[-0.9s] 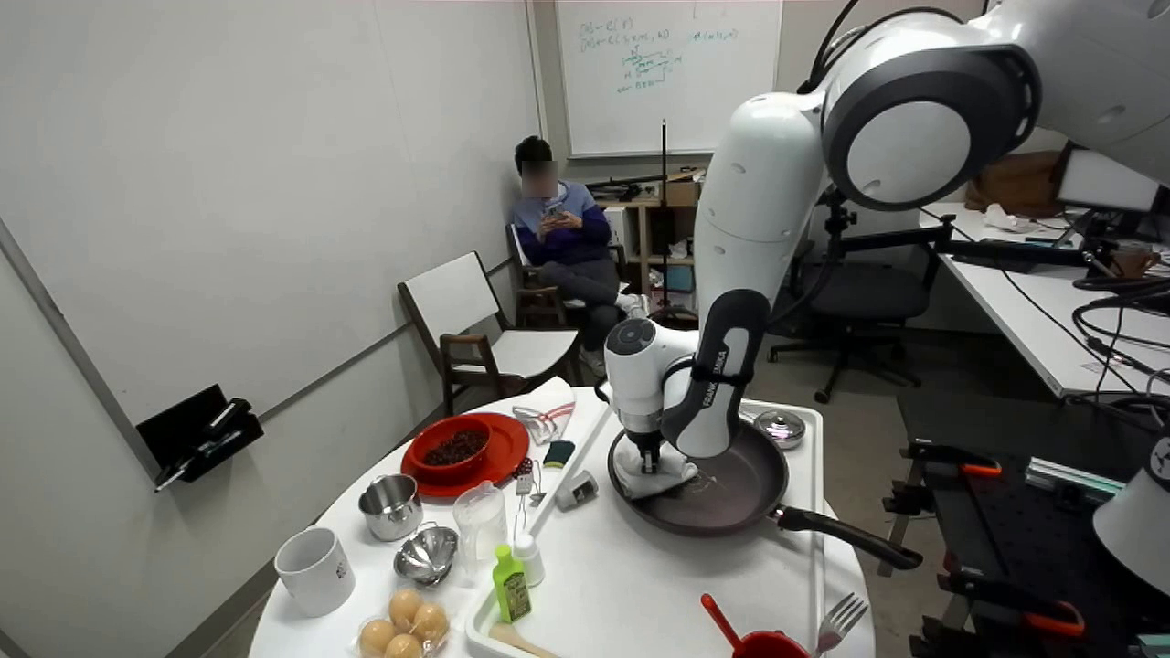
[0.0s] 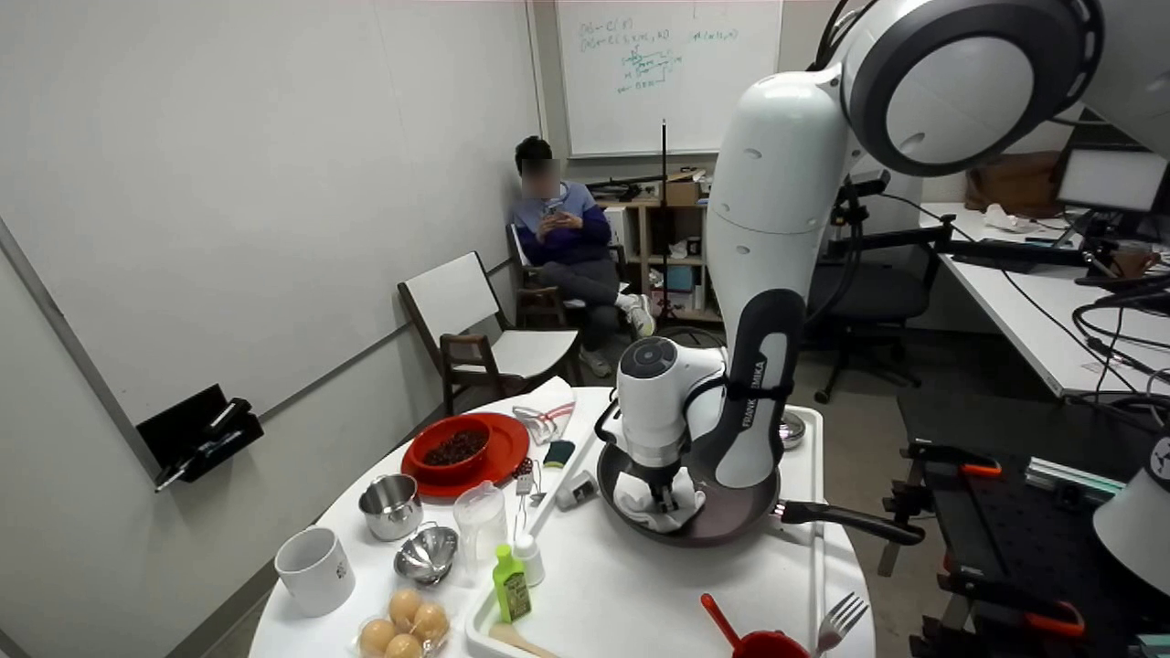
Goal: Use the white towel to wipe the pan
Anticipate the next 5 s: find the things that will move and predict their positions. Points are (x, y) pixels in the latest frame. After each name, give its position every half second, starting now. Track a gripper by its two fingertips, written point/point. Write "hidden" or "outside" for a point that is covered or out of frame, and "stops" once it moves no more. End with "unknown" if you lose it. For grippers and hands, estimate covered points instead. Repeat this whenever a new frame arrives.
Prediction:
white towel: (658, 501) (677, 487) (696, 473) (712, 461) (701, 469) (686, 488) (665, 501) (624, 499) (593, 526) (609, 567) (618, 593)
gripper: (655, 499)/(658, 506) (693, 505)/(696, 512) (714, 476)/(717, 483) (712, 449)/(714, 455) (703, 453)/(705, 460) (680, 487)/(682, 494) (669, 498)/(672, 506) (624, 473)/(627, 480) (597, 499)/(601, 508) (620, 535)/(624, 545) (622, 543)/(635, 570)

